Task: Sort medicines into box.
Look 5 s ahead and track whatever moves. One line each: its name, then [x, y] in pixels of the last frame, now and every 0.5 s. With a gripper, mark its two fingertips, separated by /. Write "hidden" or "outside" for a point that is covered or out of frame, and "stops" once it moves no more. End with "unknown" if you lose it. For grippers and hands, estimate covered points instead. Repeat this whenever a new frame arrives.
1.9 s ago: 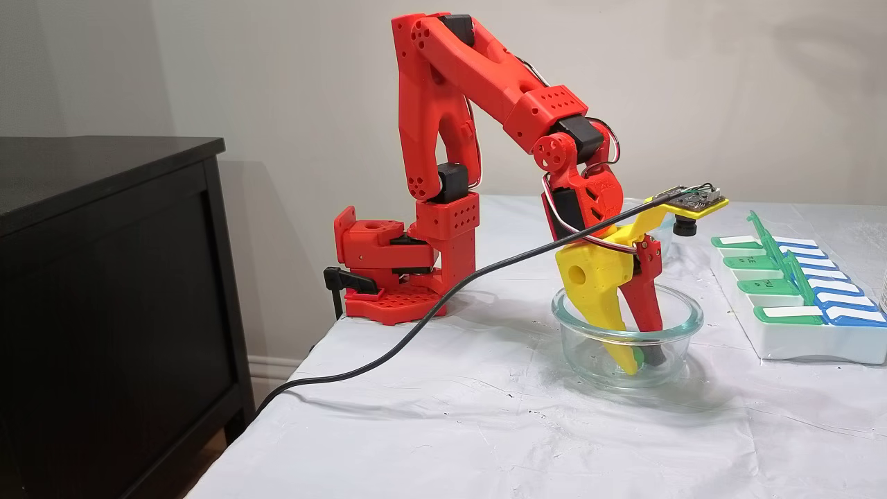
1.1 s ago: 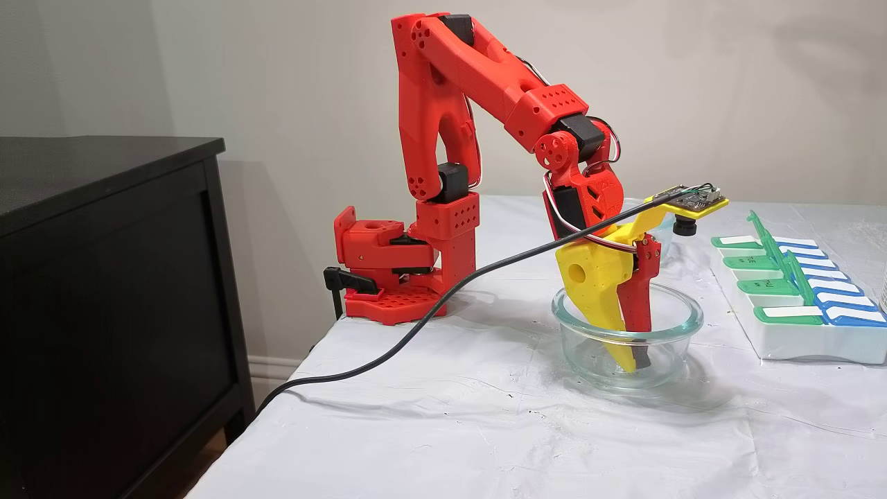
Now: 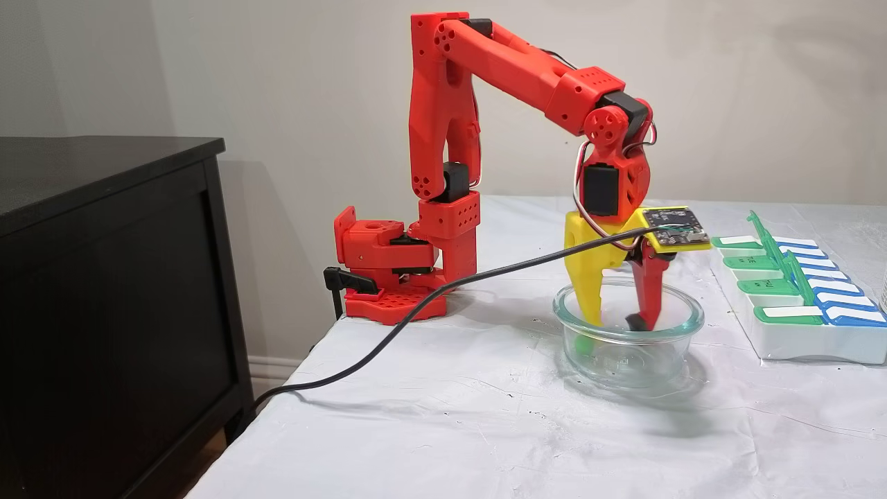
green round pill: [583, 345] [582, 347] [582, 347] [584, 345] hidden [694, 241] [730, 272] [758, 257] [766, 265] [776, 279] hidden
yellow and red gripper: [595, 345]/[638, 330] [592, 324]/[619, 320] [581, 342]/[601, 331] [580, 355]/[596, 342] [577, 350]/[594, 335] [666, 275]/[686, 259] [725, 287]/[744, 273] [754, 272]/[774, 256] [762, 279]/[782, 263] [772, 291]/[793, 272] [754, 299]/[773, 277]

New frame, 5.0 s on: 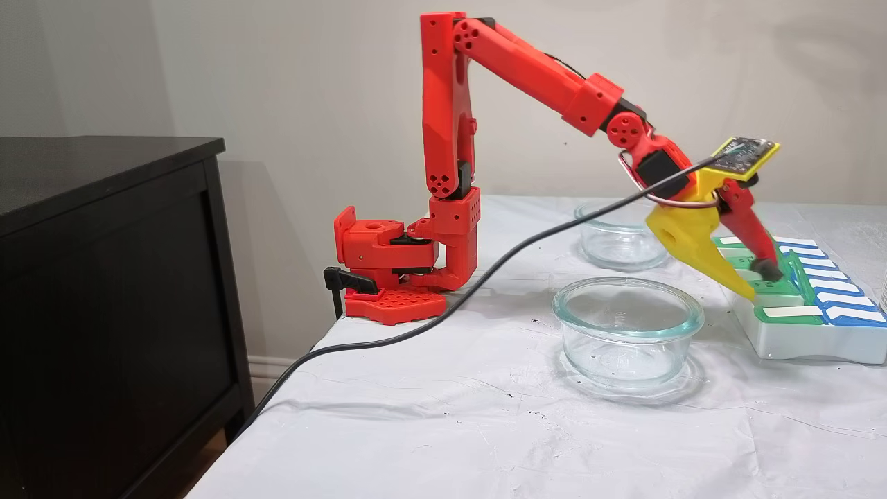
green pillbox lid: [766, 240] [766, 240] [766, 240] [766, 240] [766, 241] [768, 243] [769, 245] [770, 248] [771, 249] [771, 251] [766, 258]
yellow and red gripper: [754, 299]/[773, 277] [756, 229]/[765, 221] [781, 208]/[789, 202] [778, 209]/[786, 204] [762, 224]/[771, 218] [759, 230]/[769, 224] [761, 232]/[770, 227] [762, 235]/[772, 230] [773, 232]/[783, 228] [772, 236]/[783, 231] [752, 250]/[762, 246]

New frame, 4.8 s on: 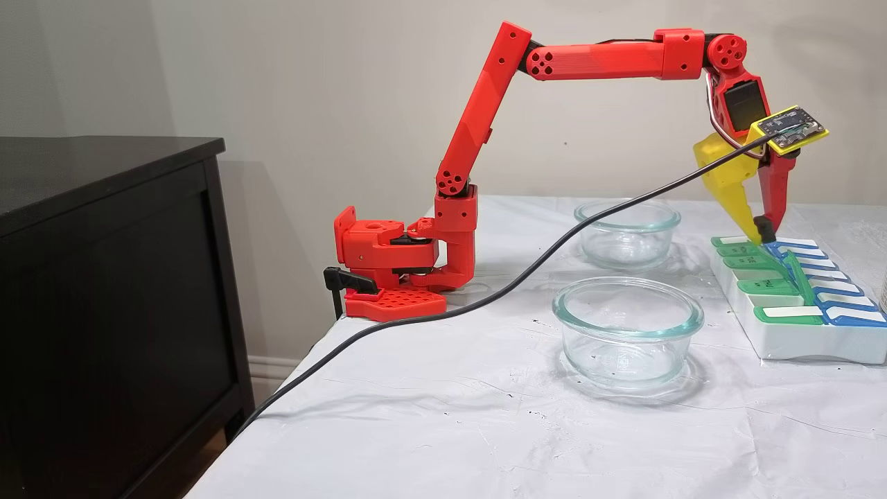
green pillbox lid: [769, 254] [762, 264] [756, 273] stops
green pillbox lid: [800, 279] [800, 279] [800, 279] [799, 279] [797, 280] [795, 281] [786, 287] [777, 294] stops
yellow and red gripper: [759, 244]/[769, 240] [742, 259]/[752, 255] [729, 271]/[739, 267] [742, 268]/[753, 264] [771, 273]/[781, 268] [799, 278]/[809, 272] [777, 285]/[787, 280] [742, 294]/[753, 289] [738, 298]/[749, 294] [736, 291]/[747, 288] [700, 204]/[708, 198]

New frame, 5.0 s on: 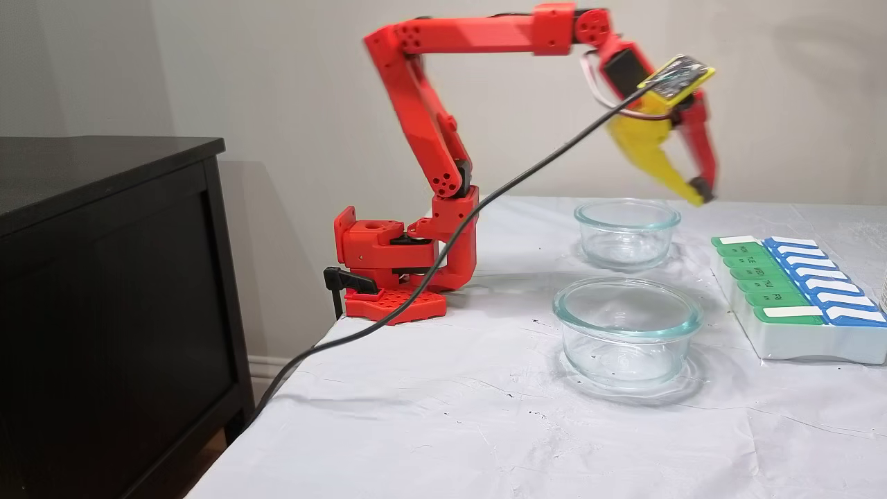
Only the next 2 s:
yellow and red gripper: [700, 204]/[708, 198] [582, 262]/[591, 259] [535, 285]/[545, 282] stops

